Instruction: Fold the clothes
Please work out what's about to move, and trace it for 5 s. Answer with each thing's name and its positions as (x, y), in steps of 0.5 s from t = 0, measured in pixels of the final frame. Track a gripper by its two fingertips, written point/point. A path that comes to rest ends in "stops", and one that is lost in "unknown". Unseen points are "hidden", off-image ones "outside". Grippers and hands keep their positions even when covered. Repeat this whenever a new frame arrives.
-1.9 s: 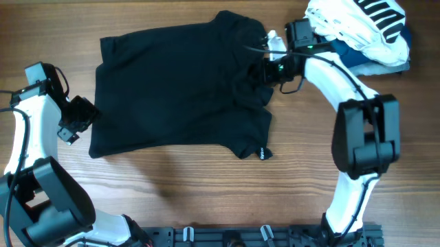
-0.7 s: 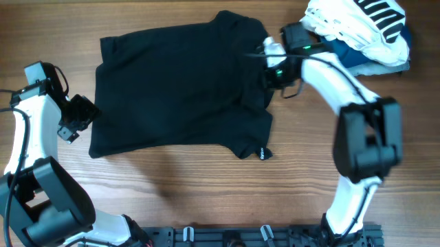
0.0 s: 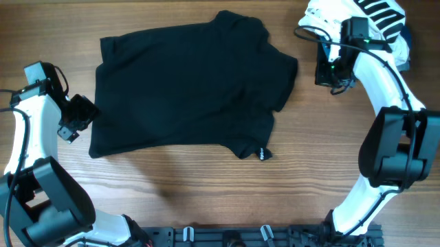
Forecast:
black t-shirt: (192, 86) (192, 86) (193, 85) (193, 85) (193, 85) (193, 86) (193, 90) (193, 95) (195, 89) stops
robot's left gripper: (80, 133)/(96, 117) (81, 146)/(100, 126) (93, 157)/(95, 135) (95, 146)/(95, 145) (95, 146)/(95, 146) (95, 146)/(95, 146) (95, 156)/(95, 156) (83, 151)/(83, 150) (78, 124)/(78, 124) (90, 105)/(90, 105) (81, 109)/(97, 81)
robot's right gripper: (321, 81)/(322, 81) (299, 95)/(313, 99) (283, 129)/(297, 136) (270, 136)/(280, 140) (249, 141)/(270, 139) (258, 159)/(258, 158) (271, 150)/(272, 150) (281, 132)/(282, 132) (275, 92)/(276, 92) (271, 84)/(272, 84) (257, 72)/(286, 68)

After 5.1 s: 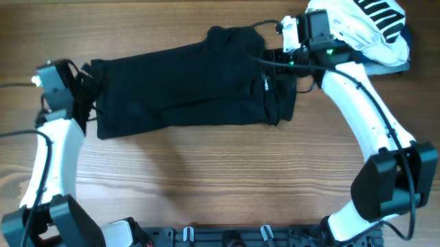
robot's left gripper: (79, 101)/(98, 74) (81, 51)/(110, 35) (91, 57)/(118, 52) (105, 60)/(108, 60) (101, 65)/(101, 65) (101, 66)/(101, 66) (101, 67)/(101, 67) (103, 76)/(103, 76) (101, 83)/(101, 83) stops
robot's right gripper: (258, 64)/(289, 59) (261, 52)/(293, 44) (259, 58)/(290, 49) (263, 53)/(287, 46) (250, 26)/(273, 21) (241, 35)/(261, 32) (249, 30)/(249, 30) (257, 48)/(257, 48) (259, 45)/(271, 42) (246, 17)/(264, 12) (237, 46)/(249, 42)

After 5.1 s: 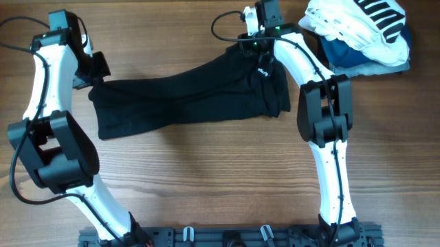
black t-shirt: (197, 93) (195, 91) (192, 89) (201, 97) (204, 98) (205, 98) (205, 99) (205, 101) (206, 101) (206, 102) (204, 95)
robot's left gripper: (100, 80)/(100, 80) (99, 75)/(99, 75) (96, 66)/(96, 66) (108, 90)/(108, 89) (122, 105)/(122, 105) (122, 103)/(122, 103) (122, 102)/(122, 101) stops
robot's right gripper: (238, 46)/(248, 43) (245, 28)/(247, 28) (262, 37)/(262, 37) (270, 56)/(270, 56) (262, 54)/(278, 51) (269, 50)/(278, 48) (267, 61)/(269, 61) (281, 94)/(282, 94) (272, 82)/(294, 80) (259, 62)/(278, 59) (262, 63)/(262, 63)

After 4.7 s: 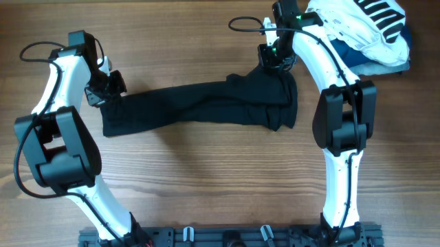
black t-shirt: (206, 102) (201, 90) (197, 80) (197, 82) (200, 93) (201, 95) (201, 95) (201, 95) (201, 95) (189, 96) (181, 93)
robot's left gripper: (122, 100)/(122, 100) (116, 87)/(116, 86) (99, 33)/(99, 32) (104, 49)/(104, 49) (110, 76)/(110, 76) (100, 89)/(127, 80) (97, 88)/(127, 78) (86, 95)/(115, 83) (104, 93)/(124, 89) (100, 96)/(100, 96) (116, 68)/(117, 68)
robot's right gripper: (261, 67)/(268, 66) (262, 34)/(263, 34) (265, 11)/(265, 11) (278, 45)/(278, 45) (275, 85)/(275, 85) (269, 107)/(280, 106) (259, 70)/(285, 64) (238, 79)/(260, 69) (242, 80)/(265, 72) (280, 63)/(302, 62) (279, 63)/(303, 63)

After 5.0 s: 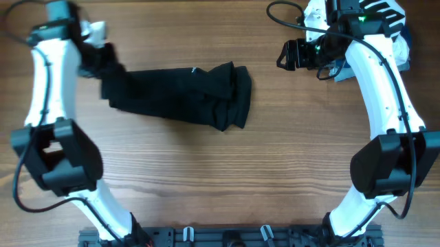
black t-shirt: (181, 93) (190, 95) (185, 95) (172, 93) (166, 92) (157, 92) (168, 93) (170, 94) (170, 94) (170, 94) (180, 94)
robot's left gripper: (116, 68)/(117, 68) (168, 78)/(169, 78) (131, 78)/(132, 78) (93, 65)/(94, 65) (95, 61)/(96, 61) (65, 68)/(66, 68) (112, 68)/(116, 68) (126, 77)/(156, 78) (118, 80)/(123, 79) (116, 93)/(116, 93) (154, 89)/(154, 89)
robot's right gripper: (279, 63)/(303, 63) (279, 64)/(303, 63) (279, 64)/(303, 63) (278, 71)/(302, 70) (278, 70)/(303, 70) (275, 65)/(296, 65) (261, 69)/(283, 69) (259, 72)/(283, 72) (248, 89)/(270, 90) stops

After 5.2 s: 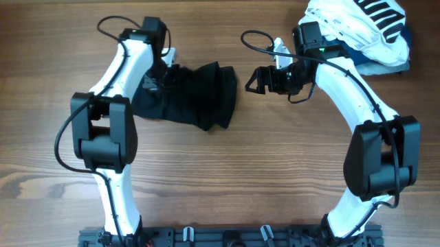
black t-shirt: (187, 95) (177, 94) (177, 93) (195, 88) (209, 84) (212, 89) (214, 90) (212, 87) (203, 78) stops
robot's left gripper: (173, 91)/(173, 91) (150, 59)/(152, 59) (114, 64)/(115, 64) (114, 64)/(115, 64) (100, 53)/(100, 53) (106, 62)/(106, 62) (139, 60)/(149, 60) (199, 60)/(211, 67) (175, 46)/(175, 46) (156, 63)/(184, 68) (152, 84)/(180, 82)
robot's right gripper: (248, 88)/(269, 89) (225, 97)/(247, 97) (223, 95)/(227, 97) (280, 88)/(280, 88) (223, 63)/(224, 63) (167, 91)/(193, 84) (219, 48)/(251, 48) (267, 44)/(299, 50) (265, 45)/(296, 51) (248, 54)/(279, 58) (248, 54)/(279, 57)

